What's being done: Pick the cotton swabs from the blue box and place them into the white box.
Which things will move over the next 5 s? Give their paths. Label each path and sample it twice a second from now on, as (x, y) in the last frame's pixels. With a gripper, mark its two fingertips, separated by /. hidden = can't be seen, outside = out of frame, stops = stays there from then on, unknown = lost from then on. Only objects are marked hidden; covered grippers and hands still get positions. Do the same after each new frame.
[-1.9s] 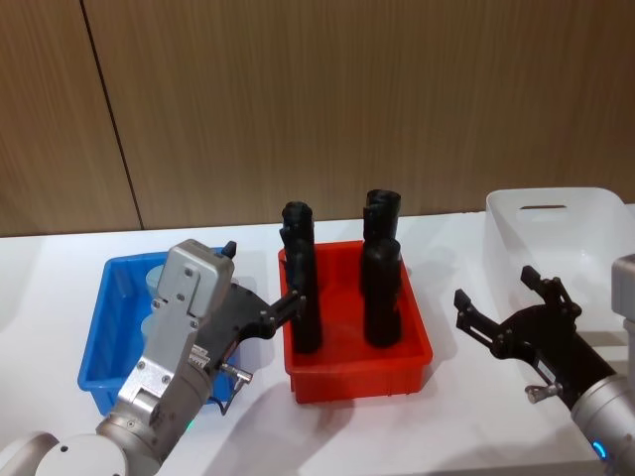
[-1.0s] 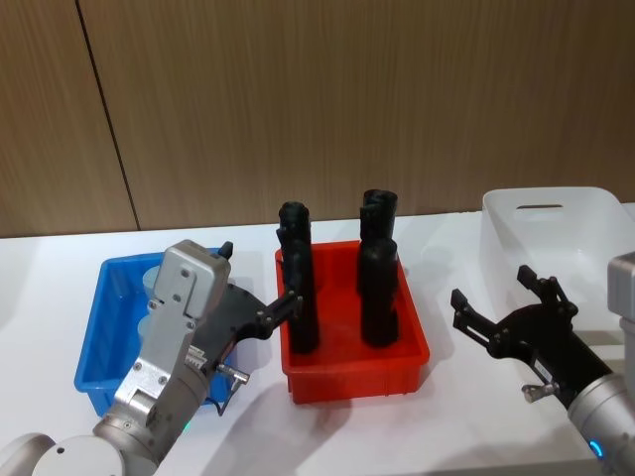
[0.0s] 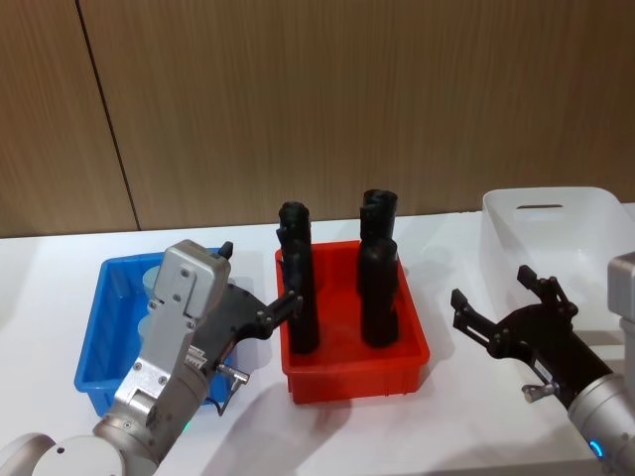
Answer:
cotton swab jar with blue lid: (164, 343) hidden hidden hidden (164, 343) (164, 343) (164, 343) (165, 343) (169, 342) (163, 331) (169, 287)
robot's left gripper: (228, 253)/(293, 283) (219, 247)/(284, 273) (184, 252)/(249, 267) (156, 271)/(220, 279) (150, 287)/(210, 292) (150, 295)/(208, 299) (136, 308)/(194, 310) (135, 317)/(191, 318) (144, 323)/(195, 324) (144, 322)/(181, 324) (145, 270)/(185, 277)

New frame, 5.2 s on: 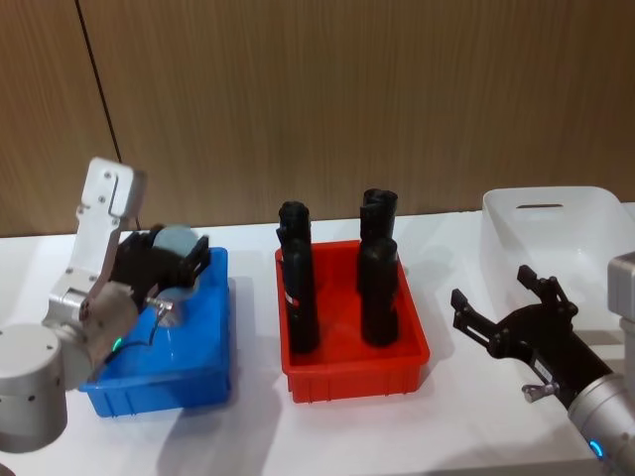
cotton swab jar with blue lid: (177, 263) (230, 219) (304, 209) (363, 215) (377, 217) (384, 218) stops
robot's left gripper: (157, 242)/(197, 252) (208, 194)/(248, 209) (280, 178)/(318, 196) (344, 181)/(379, 200) (366, 182)/(400, 201) (373, 183)/(406, 202) stops
robot's right gripper: (457, 293)/(520, 270) (457, 293)/(520, 270) (457, 293)/(520, 270) (457, 293)/(520, 270) (448, 295)/(510, 269) (410, 297)/(468, 262) (387, 279)/(442, 240) (377, 263)/(432, 224) (369, 252)/(423, 213) (362, 244)/(410, 209) (365, 236)/(399, 211)

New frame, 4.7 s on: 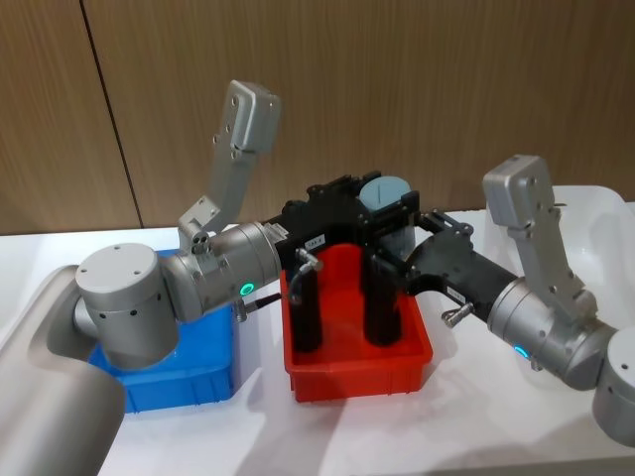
cotton swab jar with blue lid: (388, 219) (389, 222) (389, 224) (412, 229) (469, 232) (543, 232) (556, 279) (555, 302) stops
robot's left gripper: (375, 183)/(409, 202) (372, 181)/(412, 204) (366, 179)/(416, 208) (366, 179)/(416, 208) (366, 179)/(416, 208) (366, 179)/(416, 208) (366, 179)/(416, 208) (366, 179)/(416, 208) (366, 179)/(416, 208) (339, 197)/(392, 226) (296, 220)/(353, 250)
robot's right gripper: (363, 240)/(403, 210) (364, 235)/(398, 210) (364, 235)/(398, 210) (383, 247)/(417, 225) (446, 245)/(481, 228) (519, 234)/(556, 222) (546, 233)/(600, 222) (554, 228)/(611, 218) (555, 226)/(612, 216) (535, 239)/(593, 227) (499, 263)/(559, 245)

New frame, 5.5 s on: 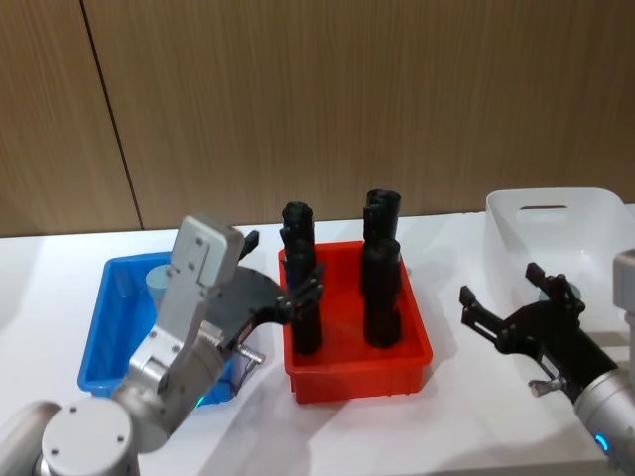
robot's left gripper: (254, 241)/(316, 271) (229, 253)/(294, 283) stops
robot's right gripper: (464, 288)/(526, 266) (457, 293)/(520, 270) (457, 293)/(520, 270) (451, 290)/(513, 266) (431, 282)/(486, 255) (410, 275)/(458, 246) (392, 276)/(435, 247) (377, 273)/(417, 244) (368, 268)/(407, 240) (362, 264)/(400, 237) (356, 262)/(390, 237)

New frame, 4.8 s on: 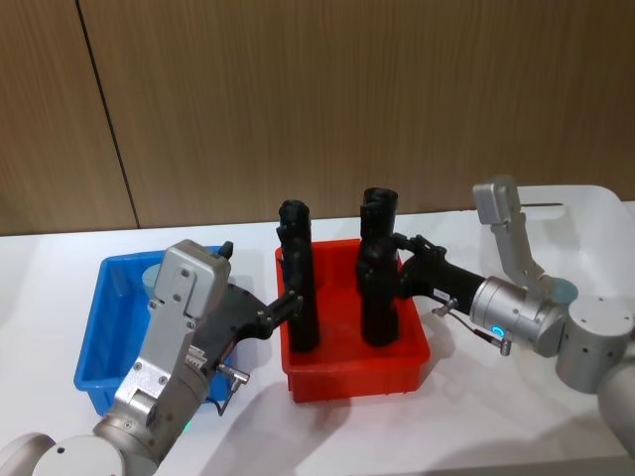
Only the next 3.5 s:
black trash bag roll: (380, 293) (378, 289) (383, 259) (425, 217) (488, 179) (538, 172) (568, 210) (597, 247)
robot's right gripper: (357, 264)/(395, 237) (358, 256)/(381, 239) (362, 230)/(382, 215) (398, 169)/(420, 155) (466, 124)/(493, 111) (535, 114)/(566, 102) (591, 131)/(624, 120) (597, 137)/outside

